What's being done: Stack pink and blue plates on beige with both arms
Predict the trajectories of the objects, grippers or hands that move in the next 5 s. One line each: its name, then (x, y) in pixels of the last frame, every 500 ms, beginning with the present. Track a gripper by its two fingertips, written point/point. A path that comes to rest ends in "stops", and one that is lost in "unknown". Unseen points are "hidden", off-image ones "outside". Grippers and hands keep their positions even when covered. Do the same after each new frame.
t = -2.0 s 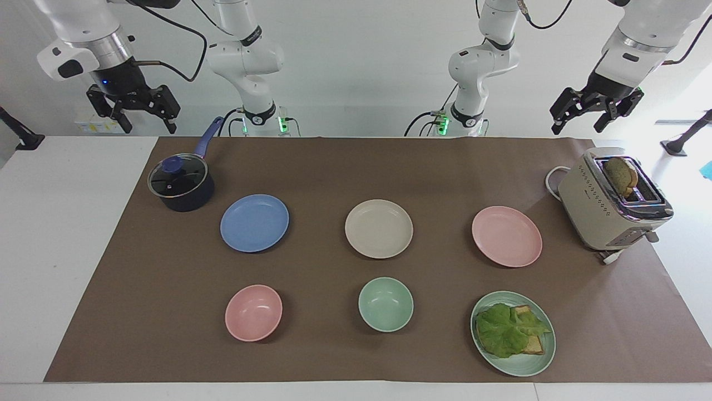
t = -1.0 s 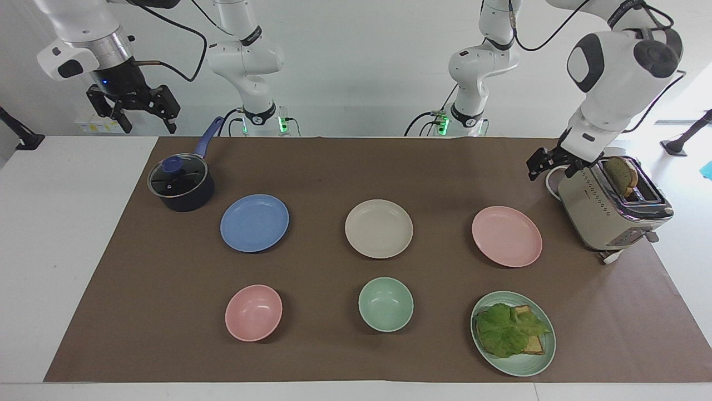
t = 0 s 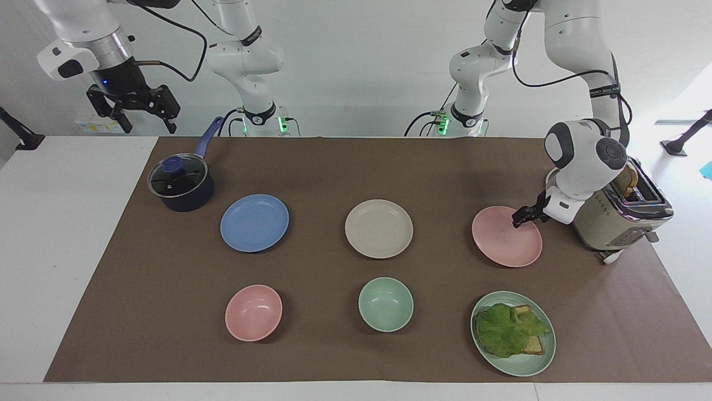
pink plate: (507, 236) (507, 236) (500, 229) (471, 217) (415, 218) (384, 223) (380, 228) stops
robot's left gripper: (518, 226)/(543, 221) (520, 226)/(535, 222) (527, 218)/(529, 217) (502, 201)/(503, 200) (438, 198)/(439, 197) (408, 207)/(409, 206) (408, 210)/(409, 210) (403, 214)/(418, 206) (435, 201)/(461, 193) (509, 164)/(541, 160) (534, 141)/(574, 139)

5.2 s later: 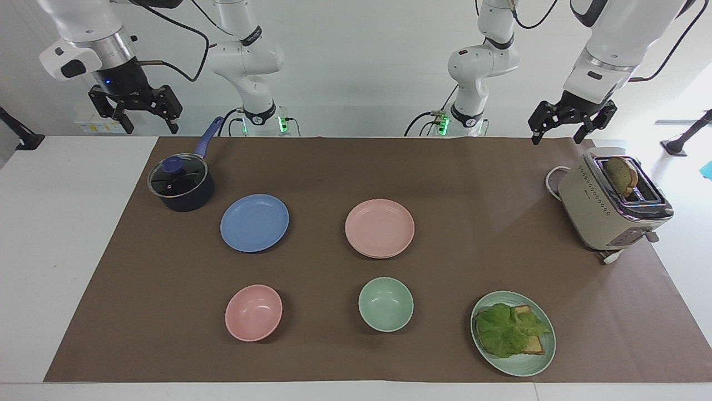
robot's right gripper: (132, 130)/(173, 131) (128, 138)/(170, 139) (136, 162)/(177, 163) (151, 194)/(190, 194) (160, 218)/(197, 215) (189, 226)/(222, 222) (198, 227)/(229, 223) (200, 230)/(231, 226) (209, 232)/(234, 227) (223, 231)/(226, 231) (219, 226)/(220, 226)

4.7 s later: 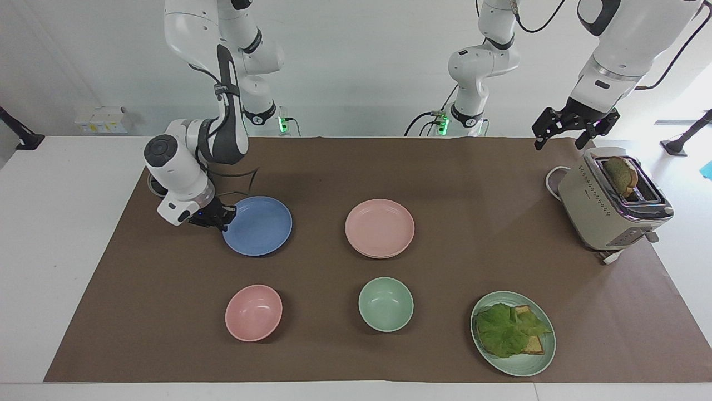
blue plate: (257, 226) (261, 221) (283, 213) (319, 209) (364, 211) (384, 216) (383, 221) stops
robot's right gripper: (223, 229)/(224, 229) (217, 220)/(219, 220) (241, 211)/(243, 211) (279, 206)/(280, 206) (331, 204)/(333, 204) (351, 212)/(353, 212) (349, 216)/(351, 216) (339, 217)/(359, 217) (293, 216)/(326, 216) (252, 201)/(287, 201) (222, 184)/(258, 185)

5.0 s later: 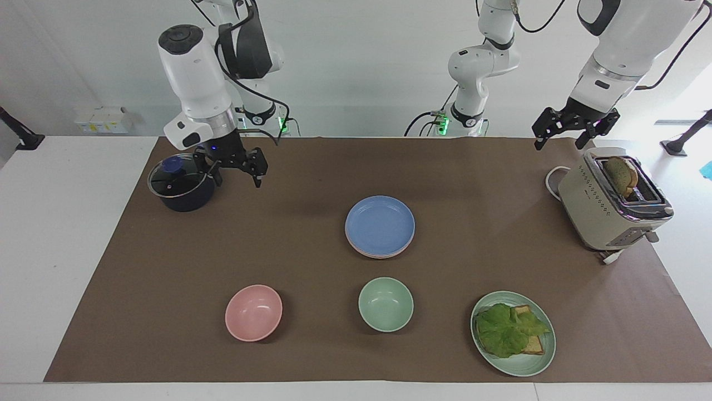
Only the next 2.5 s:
robot's right gripper: (221, 184)/(257, 185) (182, 159)/(220, 160) (163, 130)/(205, 131) stops

